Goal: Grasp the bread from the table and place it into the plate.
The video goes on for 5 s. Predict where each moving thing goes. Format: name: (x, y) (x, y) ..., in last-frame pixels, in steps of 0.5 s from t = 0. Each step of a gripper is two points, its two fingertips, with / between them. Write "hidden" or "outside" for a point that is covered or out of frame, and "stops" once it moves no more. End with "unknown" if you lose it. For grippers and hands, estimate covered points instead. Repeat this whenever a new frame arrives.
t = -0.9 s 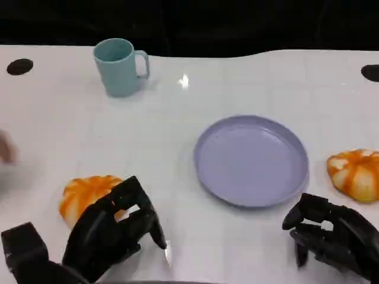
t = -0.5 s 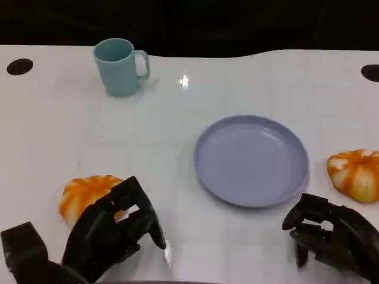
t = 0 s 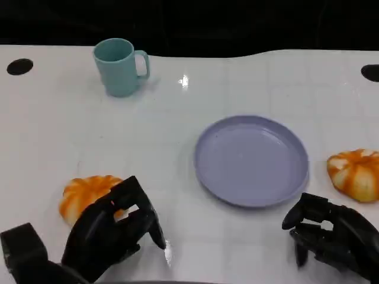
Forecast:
orange striped bread: (93, 203) (93, 203) (94, 203) (95, 204) (95, 204) (93, 202) (88, 198) (81, 194) (93, 184) (111, 170) (133, 146)
left gripper: (139, 247)/(164, 248) (159, 216)/(165, 203) (137, 224)/(153, 195) (115, 232)/(142, 187) (98, 238)/(132, 182) (100, 230)/(131, 190) (101, 221)/(122, 199) (100, 215)/(110, 209) (113, 202)/(123, 199) (126, 185)/(134, 184) (146, 165)/(152, 159)

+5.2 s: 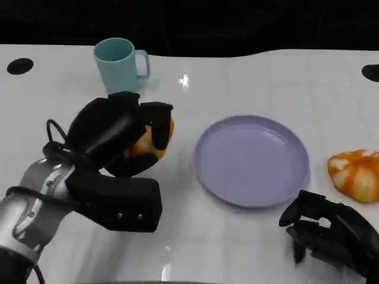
orange striped bread: (142, 135) (172, 127) (204, 122) (236, 117) (239, 142) (243, 145) stops
left gripper: (156, 157)/(160, 149) (186, 154)/(192, 145) (218, 153)/(226, 144) (250, 151)/(259, 142) (246, 164)/(267, 139) (250, 162)/(274, 113) (237, 174)/(257, 122) (224, 186)/(239, 130) (201, 183)/(225, 149) (176, 193)/(196, 172) (164, 203)/(171, 194)

